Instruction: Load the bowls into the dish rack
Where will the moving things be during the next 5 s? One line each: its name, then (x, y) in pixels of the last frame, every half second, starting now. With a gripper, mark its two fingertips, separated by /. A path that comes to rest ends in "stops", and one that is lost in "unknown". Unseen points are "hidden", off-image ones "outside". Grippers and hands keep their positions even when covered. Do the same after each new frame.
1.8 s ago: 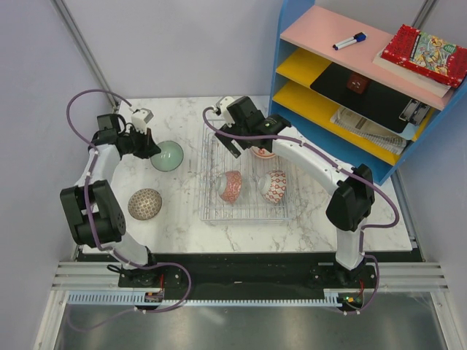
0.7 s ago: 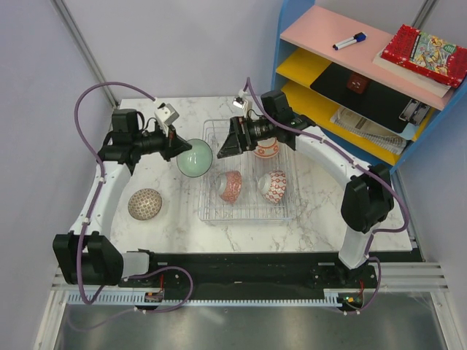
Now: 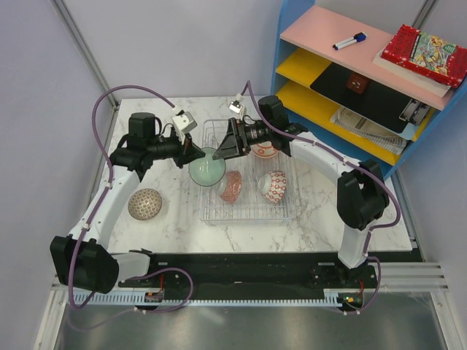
pale green bowl: (207, 167) (208, 166) (207, 164) (210, 164) (227, 145) hidden hidden hidden hidden hidden hidden
robot's left gripper: (205, 153)/(205, 153) (205, 152)/(205, 152) (204, 150)/(204, 150) (194, 139)/(208, 158) (146, 148)/(165, 158) (145, 158)/(160, 166) stops
robot's right gripper: (214, 158)/(220, 158) (213, 165)/(217, 166) (214, 165)/(217, 167) (215, 165)/(219, 166) (229, 146)/(241, 138) (238, 148)/(246, 132) (232, 148)/(234, 132) (227, 148)/(226, 132) (225, 145)/(224, 130) (225, 147)/(224, 126) (226, 151)/(224, 129)

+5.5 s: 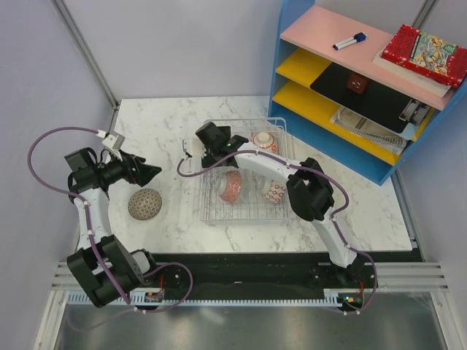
robot's left gripper: (145, 159)/(160, 168) (144, 159)/(159, 168) (143, 159)/(159, 167) (143, 159)/(158, 167) (143, 159)/(158, 167) (140, 159)/(156, 167) (132, 165)/(151, 172) (126, 180)/(146, 186) (124, 193)/(143, 200) (126, 200)/(143, 206) (129, 204)/(143, 210)
robot's right gripper: (224, 154)/(224, 132) (222, 151)/(222, 128) (224, 156)/(224, 134) (222, 157)/(223, 134) (227, 139)/(232, 117) (224, 137)/(230, 116) (221, 134)/(228, 113) (241, 124)/(253, 104) (256, 128)/(270, 111) (264, 133)/(278, 116) (268, 133)/(283, 116)

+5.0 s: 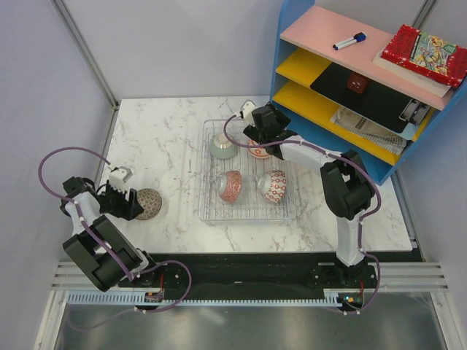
brown patterned bowl: (145, 204) (150, 208) (150, 214) (151, 205) (152, 199) (152, 199) (152, 198) (152, 198) (162, 193) (188, 159) (207, 147)
white bowl with orange bands: (260, 146) (258, 147) (253, 147) (252, 147) (255, 146) (263, 146) (271, 146) stops
robot's left gripper: (128, 203)/(143, 210) (136, 208)/(139, 209) (139, 207)/(139, 207) (140, 191)/(140, 191) (141, 191)/(141, 191) (140, 190)/(140, 190) (140, 190)/(140, 190) (141, 190)/(141, 190) (151, 184)/(151, 184) (181, 147)/(181, 147) (207, 131)/(207, 131)
robot's right gripper: (268, 133)/(283, 116) (280, 133)/(295, 117) (266, 136)/(283, 119) (242, 135)/(256, 116) (244, 143)/(257, 125) (252, 146)/(266, 129) (258, 150)/(273, 134) (263, 146)/(279, 130) (260, 135)/(277, 120) (237, 137)/(253, 125) (233, 140)/(240, 139)

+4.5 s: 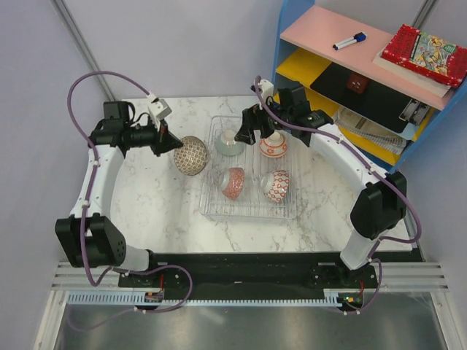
brown patterned bowl: (190, 155) (209, 146) (220, 140) (222, 139) (224, 141) (225, 141) (227, 147) (243, 136) hidden hidden hidden
robot's left gripper: (182, 144)/(182, 144) (208, 131)/(208, 131) (214, 129)/(214, 129) (215, 127)/(215, 127) (217, 128)/(217, 128) (218, 129)/(218, 129) (214, 123)/(225, 138) (178, 133)/(191, 145) (158, 157)/(170, 164) stops
robot's right gripper: (236, 138)/(251, 127) (232, 139)/(240, 139) (231, 139)/(237, 140) (230, 140)/(237, 141) (230, 140)/(236, 141) (233, 141)/(236, 144) (233, 147)/(237, 149) (241, 137)/(252, 132) (252, 151)/(260, 136) (252, 156)/(256, 138) (251, 156)/(254, 138)

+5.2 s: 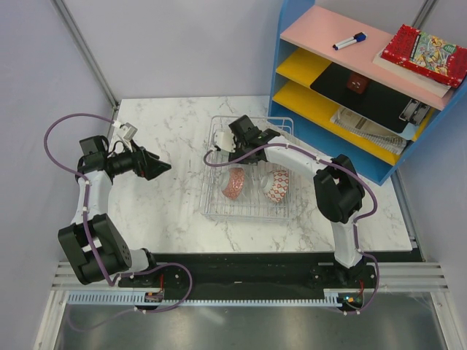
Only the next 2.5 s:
robot's left gripper: (159, 157)/(170, 165) (158, 157)/(170, 165) (157, 157)/(169, 165) (157, 157)/(168, 165) (154, 156)/(167, 165) (144, 146)/(162, 160)
robot's right gripper: (251, 157)/(253, 138) (252, 165)/(255, 142) (252, 168)/(254, 145) (252, 169)/(255, 146) (283, 132)/(303, 110) (306, 148)/(330, 127)

